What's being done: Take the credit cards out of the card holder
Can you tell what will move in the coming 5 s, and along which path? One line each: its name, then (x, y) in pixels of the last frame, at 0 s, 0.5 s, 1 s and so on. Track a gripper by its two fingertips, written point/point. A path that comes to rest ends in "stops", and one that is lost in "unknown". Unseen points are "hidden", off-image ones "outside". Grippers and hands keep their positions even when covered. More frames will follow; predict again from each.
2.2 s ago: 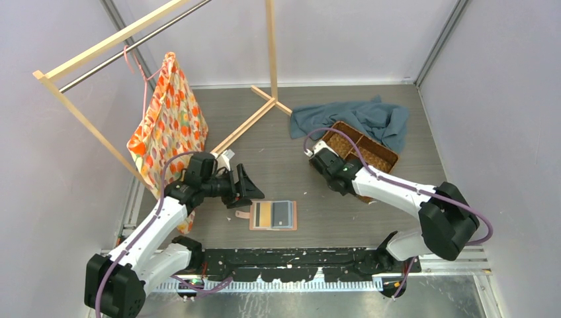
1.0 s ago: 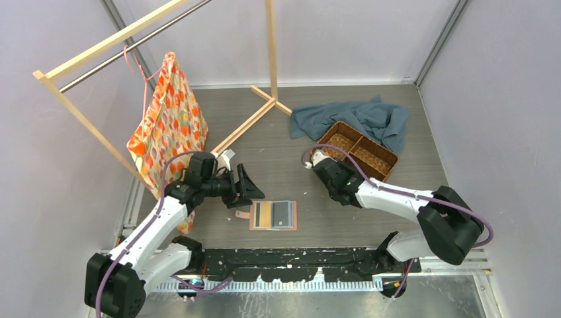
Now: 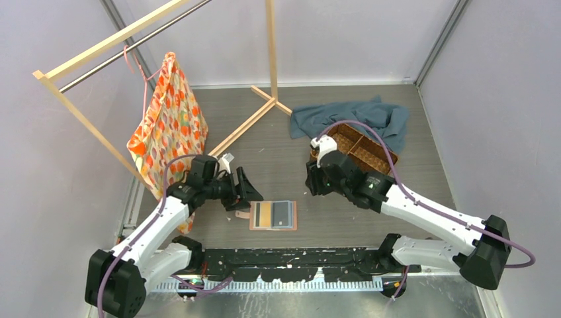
robot's left gripper: (251, 205)/(262, 198) (253, 218)/(264, 209) (254, 219)/(265, 211) (253, 219)/(265, 211) (253, 219)/(265, 211) (254, 215)/(265, 207) (254, 212)/(260, 208) (250, 217)/(254, 215) (249, 214)/(255, 210) (255, 216)/(263, 210) (262, 214)/(269, 210)
robot's right gripper: (307, 182)/(316, 178) (290, 203)/(296, 204) (279, 210)/(286, 212) (282, 210)/(290, 212) (277, 212)/(284, 214) (274, 213)/(281, 214) (268, 210)/(273, 212) (273, 211)/(275, 211) (277, 211)/(279, 211) stops

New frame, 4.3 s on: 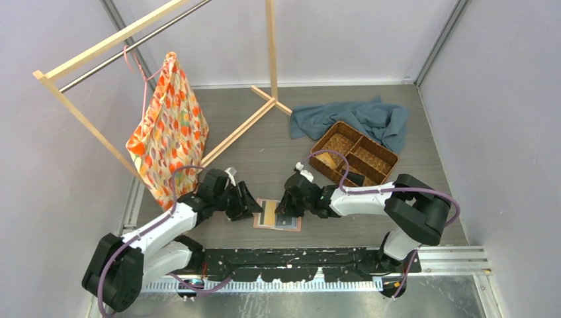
brown card holder: (277, 215) (282, 215) (286, 215) (288, 216) (288, 216) (292, 217) (295, 217) stops
robot's left gripper: (253, 214)/(262, 209) (260, 216)/(269, 211) (266, 211)/(268, 210) (268, 213)/(269, 212) (272, 212)/(276, 210) (280, 213)/(282, 211) (275, 209)/(282, 206) (283, 208)/(289, 206) (295, 216)/(300, 215) (296, 215)/(301, 213) (292, 214)/(297, 212)
robot's right gripper: (277, 211)/(279, 211) (277, 211)/(280, 212) (280, 212)/(283, 213) (285, 211)/(290, 212) (285, 209)/(290, 212) (288, 208)/(292, 212) (295, 209)/(299, 212) (313, 207)/(317, 210) (311, 213)/(315, 216) (308, 212)/(312, 216) (307, 211)/(310, 215)

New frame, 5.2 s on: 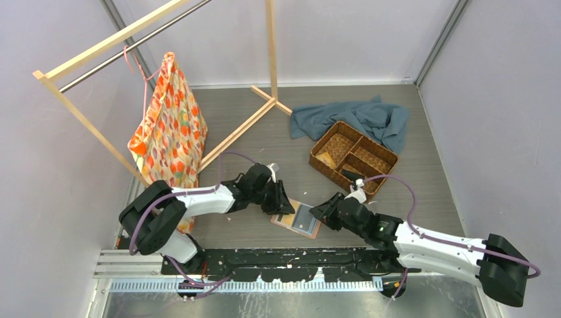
brown card holder: (297, 218) (293, 217) (283, 215) (279, 214) stops
robot's left gripper: (289, 212)/(294, 210) (287, 214)/(291, 212) (276, 212)/(285, 210) (249, 198)/(258, 194) (250, 203)/(259, 200) (255, 209)/(263, 205) (259, 209)/(266, 206) (254, 211)/(262, 207) (250, 200)/(258, 196) (263, 204)/(270, 200) (268, 205)/(273, 202)
robot's right gripper: (311, 211)/(315, 214) (308, 213)/(312, 217) (295, 210)/(300, 214) (256, 193)/(260, 195) (274, 189)/(279, 192) (289, 209)/(296, 213) (283, 209)/(290, 213) (263, 195)/(269, 198) (276, 198)/(282, 202) (277, 204)/(280, 207) (278, 205)/(279, 207)

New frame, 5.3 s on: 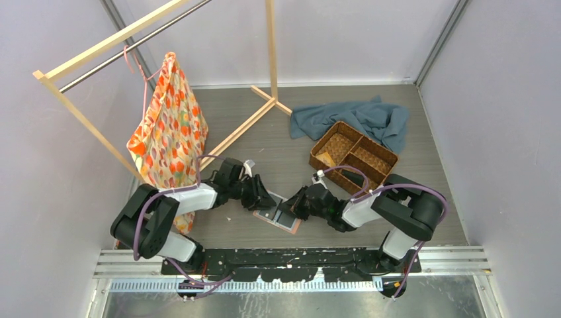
black credit card: (269, 206) (271, 207) (275, 208) (277, 208) (278, 208) (283, 210) (289, 212) stops
robot's right gripper: (279, 206)/(279, 207) (283, 209)/(283, 209) (283, 208)/(285, 210) (284, 207)/(286, 209) (285, 209)/(285, 209) (288, 210)/(288, 210) (293, 211)/(293, 211) (290, 207)/(295, 211) stops

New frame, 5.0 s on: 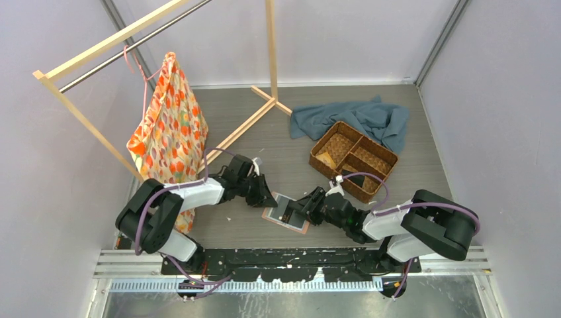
brown card holder: (287, 213) (287, 213) (287, 213) (287, 213) (287, 213) (288, 213) (289, 213) (291, 213) (295, 213) stops
black credit card: (290, 212) (290, 212) (290, 212) (290, 212) (291, 212) (292, 212) (294, 212) (295, 212) (298, 212) stops
robot's left gripper: (275, 205)/(277, 204) (278, 205)/(279, 204) (280, 205)/(282, 204) (282, 203)/(282, 202) (283, 203)/(284, 203) (284, 203)/(284, 203) (274, 208)/(277, 207) (269, 211)/(276, 209) (273, 214)/(276, 213) (277, 216)/(277, 216) (277, 215)/(278, 215)
robot's right gripper: (291, 204)/(296, 210) (290, 203)/(296, 209) (290, 203)/(295, 209) (290, 203)/(295, 209) (292, 202)/(299, 208) (299, 203)/(306, 208) (299, 203)/(306, 208) (298, 202)/(306, 208) (298, 202)/(306, 208) (299, 203)/(306, 208) (302, 205)/(310, 211)

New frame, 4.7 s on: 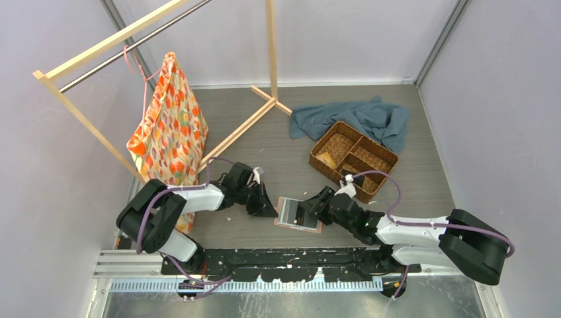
robot's left gripper: (277, 215)/(278, 215) (273, 212)/(276, 210) (261, 212)/(272, 209) (267, 210)/(273, 208) (273, 209)/(277, 207) (269, 216)/(279, 212) (276, 218)/(285, 214) (280, 217)/(287, 213) (281, 217)/(286, 213) (282, 201)/(291, 199) (283, 214)/(292, 212)
robot's right gripper: (301, 204)/(309, 210) (303, 206)/(311, 211) (304, 206)/(311, 211) (304, 206)/(311, 211) (304, 206)/(311, 212) (304, 206)/(311, 212) (304, 206)/(311, 211) (304, 206)/(311, 212) (307, 207)/(313, 213) (313, 208)/(320, 215) (323, 212)/(331, 219)

